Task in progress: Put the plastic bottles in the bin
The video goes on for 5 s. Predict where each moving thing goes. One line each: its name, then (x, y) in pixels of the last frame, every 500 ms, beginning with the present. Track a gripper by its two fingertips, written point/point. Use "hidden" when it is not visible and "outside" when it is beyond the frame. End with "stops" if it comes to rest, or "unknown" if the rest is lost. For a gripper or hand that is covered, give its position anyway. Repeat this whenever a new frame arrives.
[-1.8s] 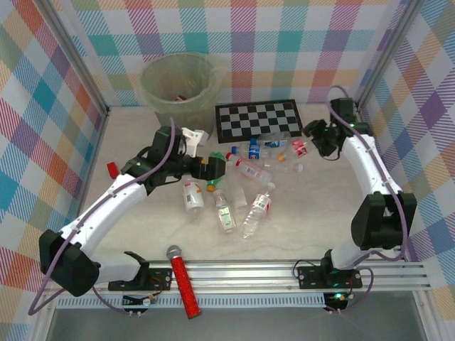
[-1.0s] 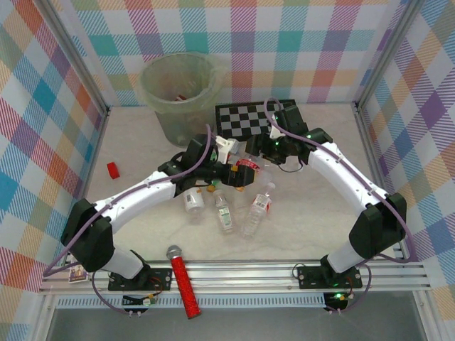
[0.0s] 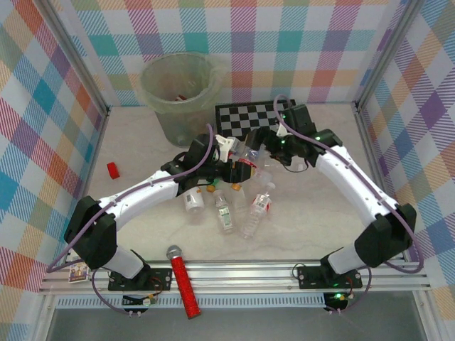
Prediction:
red-label bottle with yellow cap: (247, 164) (219, 115) (189, 74) (170, 59) (174, 74) (177, 89) (179, 103) (179, 106) stops
robot's left gripper: (242, 169)/(252, 172) (227, 136)/(238, 137) (179, 75)/(193, 73) (164, 71)/(177, 67) (166, 80)/(179, 76) (165, 84)/(182, 78) (166, 84)/(184, 79) (161, 85)/(183, 83) (191, 149)/(212, 150) (192, 164)/(212, 162) (191, 163)/(212, 161)
robot's right gripper: (249, 144)/(270, 155) (273, 151)/(295, 163) (277, 171)/(299, 184) (278, 175)/(299, 188) (279, 177)/(300, 190) (280, 177)/(301, 190) (285, 173)/(305, 189) (294, 165)/(304, 189) (288, 154)/(292, 176) (291, 161)/(292, 180) (292, 167)/(292, 180)

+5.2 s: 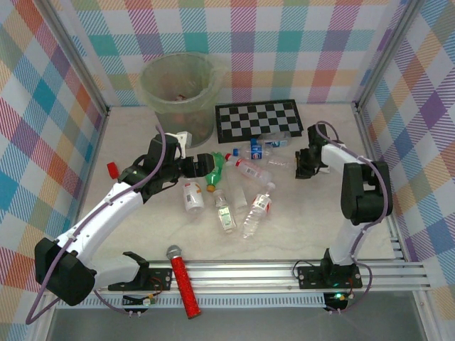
unlabelled clear bottle with white cap: (284, 163) (283, 161) (274, 161) (261, 162) (248, 157) (235, 128) (222, 103) (206, 92) (190, 82) (185, 87) (187, 99)
robot's left gripper: (191, 163)/(212, 161) (207, 160)/(228, 163) (238, 169)/(254, 176) (246, 169)/(260, 174) (249, 168)/(257, 170) (247, 165)/(254, 167) (217, 99)/(225, 101) (184, 67)/(191, 65) (182, 75)/(189, 72) (189, 88)/(199, 86) (186, 89)/(202, 87)
robot's right gripper: (297, 162)/(297, 174) (301, 149)/(306, 159) (264, 151)/(273, 154) (248, 151)/(255, 154) (245, 147)/(257, 153) (263, 141)/(278, 149) (275, 162)/(291, 171) (279, 171)/(295, 181) (281, 183)/(298, 192) stops

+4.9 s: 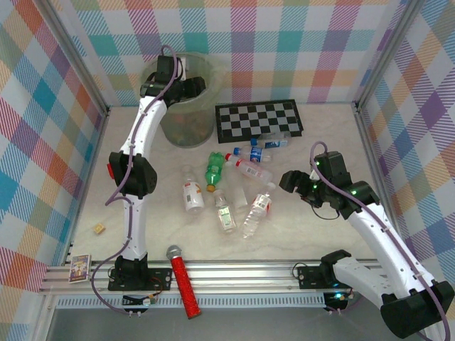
square bottle with blue cap: (272, 140) (272, 140) (272, 140) (272, 140) (272, 140) (273, 139) (274, 139) (271, 134) (257, 149) (248, 157) (244, 161)
robot's left gripper: (186, 89)/(202, 87) (181, 85)/(202, 83) (166, 78)/(191, 78) (177, 141)/(201, 143) (180, 166)/(202, 164) (179, 165)/(201, 164) (178, 165)/(200, 164) (183, 163)/(204, 162) (220, 162)/(236, 164) (235, 164)/(251, 168) (240, 161)/(249, 162)
robot's right gripper: (282, 183)/(299, 193) (285, 176)/(302, 189) (295, 153)/(307, 172) (286, 133)/(294, 151) (280, 129)/(288, 147) (282, 132)/(287, 145) (287, 130)/(290, 141) (293, 110)/(297, 121) (260, 125)/(269, 129) (241, 144)/(251, 147) (239, 146)/(249, 149)

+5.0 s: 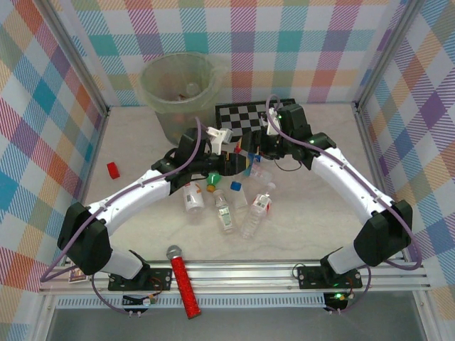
square bottle with blue cap: (244, 161) (242, 157) (233, 140) (183, 76) (168, 59) (178, 77) (181, 90) (181, 99) (182, 106) stops
robot's left gripper: (240, 161)/(249, 162) (241, 161)/(248, 162) (230, 140)/(237, 141) (181, 76)/(189, 75) (165, 60)/(173, 57) (178, 79)/(186, 77) (181, 91)/(192, 89) (178, 93)/(196, 91) (169, 72)/(192, 71) (163, 91)/(187, 90) (185, 150)/(207, 150)
robot's right gripper: (239, 146)/(249, 149) (241, 145)/(255, 151) (263, 144)/(279, 150) (265, 167)/(281, 174) (267, 170)/(283, 177) (268, 170)/(284, 177) (265, 169)/(283, 177) (266, 169)/(284, 178) (270, 184)/(290, 197) (265, 189)/(284, 205) (260, 192)/(278, 209)

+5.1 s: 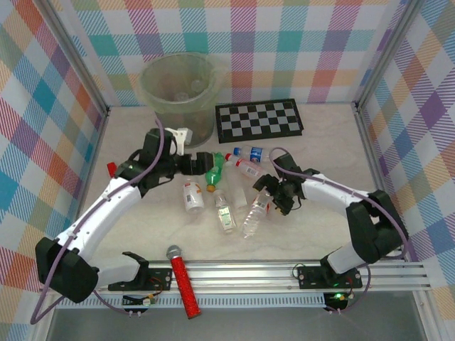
tall red-and-white-label bottle with white cap: (258, 211) (260, 211) (260, 208) (254, 195) (247, 183) (244, 179) (244, 177) (221, 130) (185, 80) (176, 49) (180, 57)
robot's left gripper: (190, 159)/(212, 160) (195, 182)/(216, 181) (195, 180)/(217, 178) (221, 179)/(238, 180) (236, 182)/(254, 184) (242, 180)/(251, 181) (241, 180)/(251, 181) (218, 134)/(230, 136) (180, 81)/(192, 79) (169, 47)/(180, 45) (185, 70)/(195, 70)
robot's right gripper: (257, 191)/(275, 207) (257, 193)/(271, 206) (263, 193)/(275, 204) (259, 174)/(272, 182) (241, 164)/(252, 172) (239, 159)/(250, 168) (245, 155)/(263, 168) (270, 167)/(292, 181) (268, 171)/(289, 185) (271, 175)/(291, 190) (273, 177)/(293, 191)

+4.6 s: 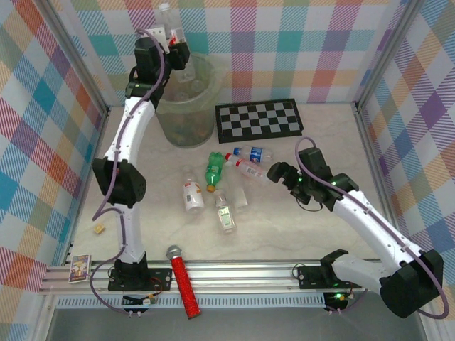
tall red-and-white-label bottle with white cap: (176, 43) (181, 60) (186, 77) (186, 83) (186, 89) stops
clear bottle with red cap: (250, 169) (250, 169) (250, 169) (250, 169) (250, 169) (250, 169) (250, 169) (249, 168) (249, 161) (248, 154) (244, 150)
robot's left gripper: (173, 47)/(184, 45) (185, 74)/(196, 75) (182, 80)/(203, 81) (174, 80)/(188, 79) (177, 93)/(190, 91) (171, 78)/(192, 75) (157, 88)/(181, 86) (164, 136)/(188, 134) (161, 154)/(185, 151) (163, 152)/(187, 150) (209, 155)/(226, 149)
robot's right gripper: (271, 175)/(291, 190) (273, 178)/(293, 193) (273, 178)/(293, 193) (273, 179)/(293, 194) (273, 179)/(293, 194) (274, 177)/(288, 197) (271, 173)/(277, 196) (260, 168)/(262, 190) (259, 171)/(259, 187) (263, 167)/(262, 180) (267, 159)/(268, 173)

